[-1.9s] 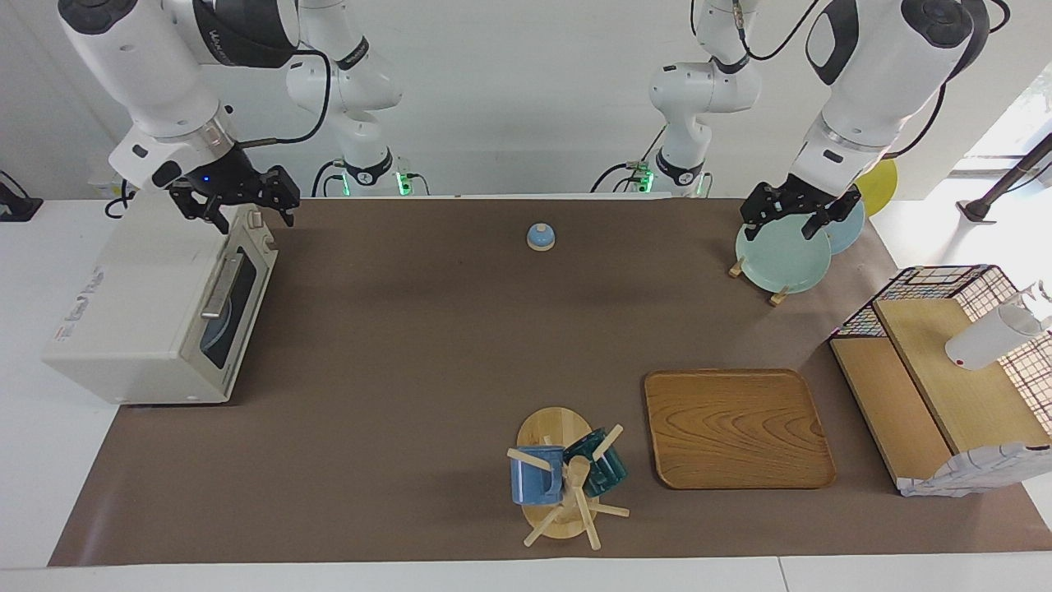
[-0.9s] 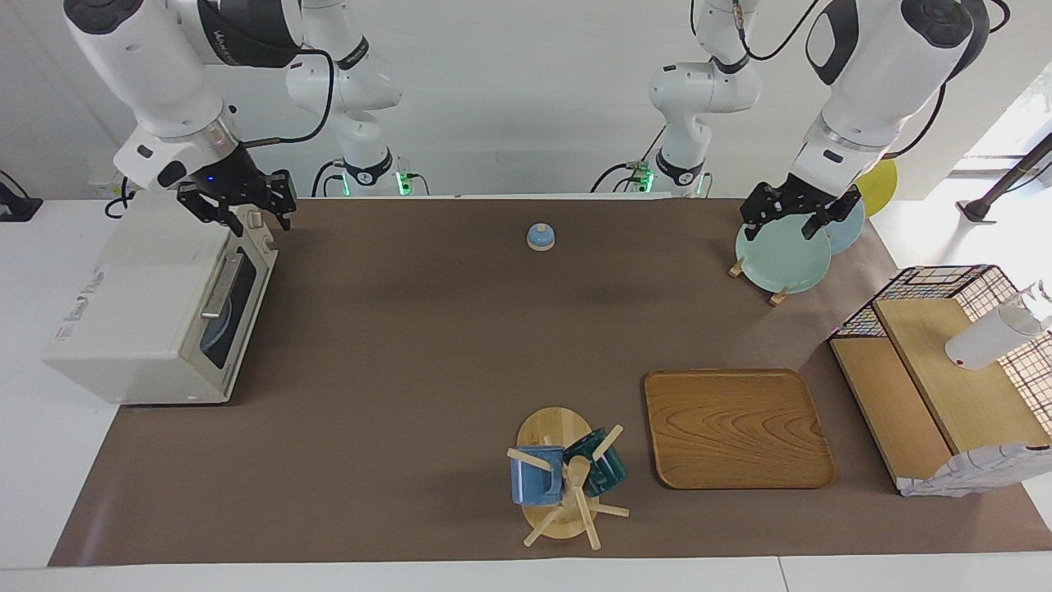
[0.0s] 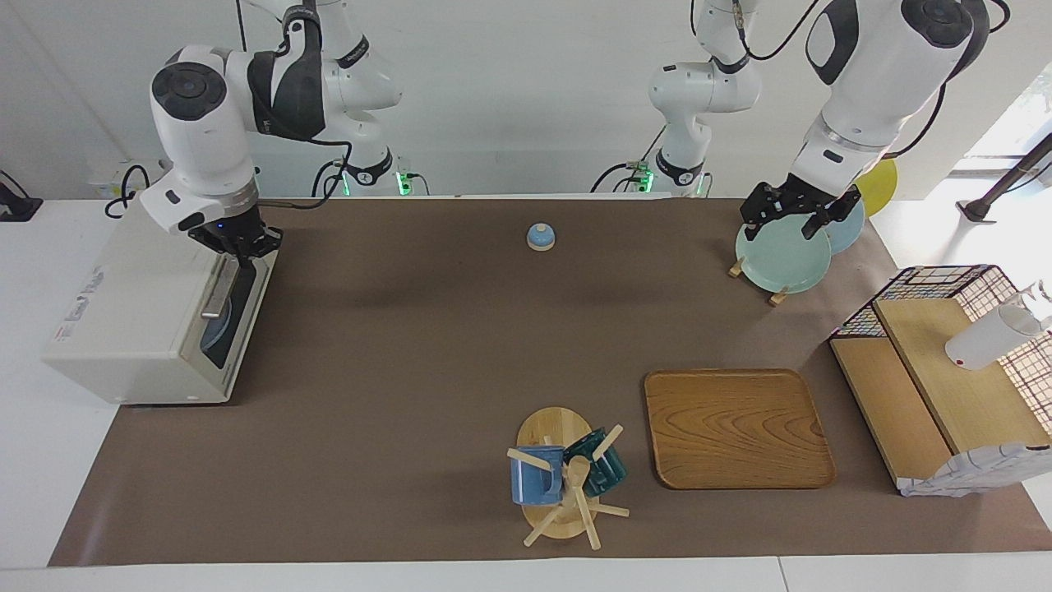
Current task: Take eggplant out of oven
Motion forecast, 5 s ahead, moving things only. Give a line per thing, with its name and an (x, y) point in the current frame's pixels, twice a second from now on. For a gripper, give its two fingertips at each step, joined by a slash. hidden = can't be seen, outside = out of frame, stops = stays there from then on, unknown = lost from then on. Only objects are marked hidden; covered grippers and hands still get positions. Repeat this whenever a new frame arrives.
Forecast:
oven door with glass window: (228, 312) (228, 312) (228, 312) (228, 312) (258, 319) (283, 328) stops
dark purple eggplant: hidden hidden hidden hidden (204, 317) (214, 319) (221, 321) stops
robot's right gripper: (245, 263)/(245, 263) (231, 275)/(232, 275) (221, 279)/(221, 279) (244, 285)/(245, 285) (295, 303)/(296, 303) (326, 326)/(326, 326) (332, 335)/(333, 335) (324, 326)/(324, 326) (272, 311)/(280, 311) stops

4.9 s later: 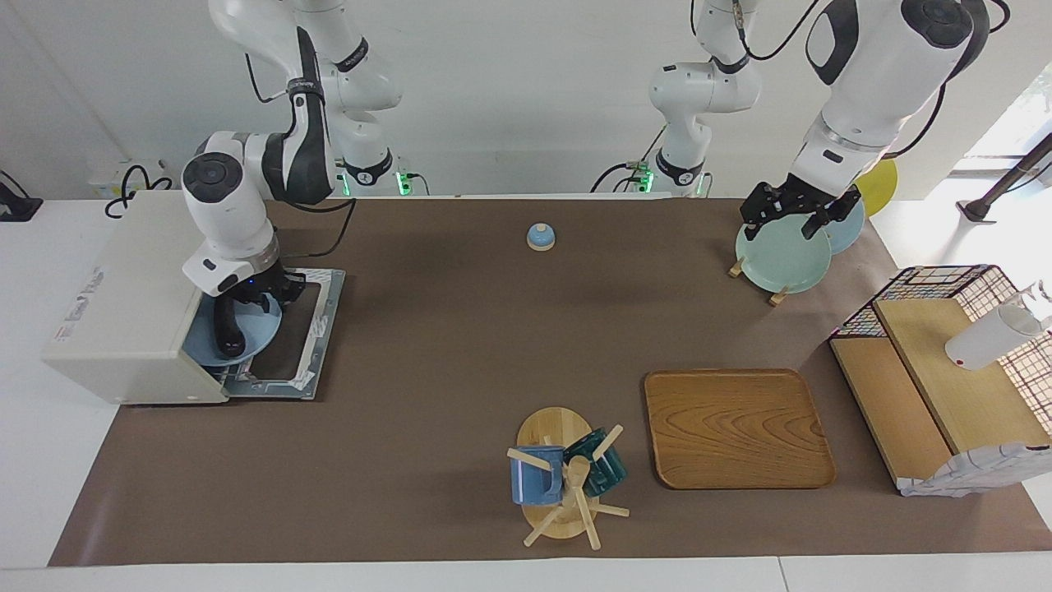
light blue plate: (232, 324) (232, 324) (242, 325) (330, 318) (512, 305) (538, 319) (547, 321) stops
dark purple eggplant: (227, 321) (225, 321) (234, 321) (317, 314) (493, 305) (521, 317) (541, 317) stops
robot's left gripper: (753, 236)/(806, 234) (753, 236)/(806, 234) (753, 236)/(806, 234) (753, 236)/(807, 234) (773, 240)/(826, 236) (780, 241)/(832, 236) (781, 242)/(833, 237) (729, 258)/(780, 254) (576, 284)/(623, 281) (518, 311)/(560, 311) (516, 315)/(556, 314)
robot's right gripper: (265, 310)/(282, 309) (267, 312)/(281, 311) (277, 310)/(278, 310) (436, 295)/(437, 294) (566, 308)/(567, 308) (585, 315)/(586, 315) (567, 320)/(578, 320) (408, 307)/(409, 307) (354, 329)/(355, 329) (343, 335)/(344, 335) (332, 338)/(333, 338)

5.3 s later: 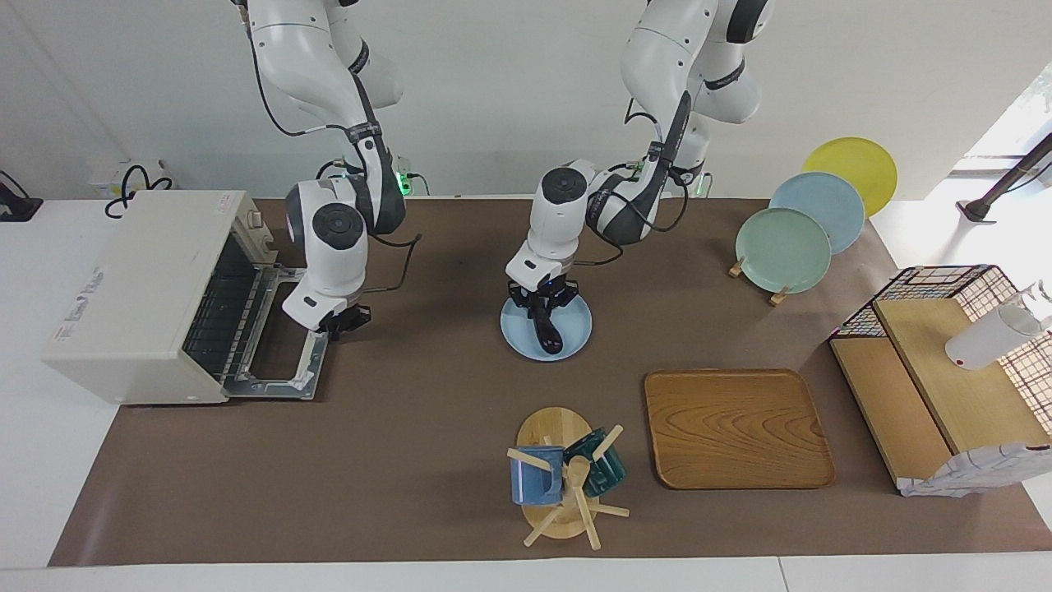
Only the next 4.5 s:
oven door with glass window: (286, 332) (277, 324) (240, 312) (233, 312) stops
dark purple eggplant: (544, 319) (575, 328) (689, 375) (729, 403) (747, 435) stops
robot's left gripper: (527, 318)/(547, 318) (576, 325)/(589, 324) (687, 365)/(701, 364) (734, 416)/(748, 414) (726, 420)/(741, 419) (732, 396)/(778, 392) (773, 293)/(825, 288) (766, 229)/(818, 224) (773, 225)/(825, 220) (775, 227)/(826, 221)
robot's right gripper: (332, 339)/(332, 339) (306, 323)/(306, 323) (250, 301)/(251, 301) (238, 272)/(239, 272) (254, 252)/(256, 252) (236, 247)/(279, 242) (235, 243)/(294, 237) (235, 237)/(294, 233) stops

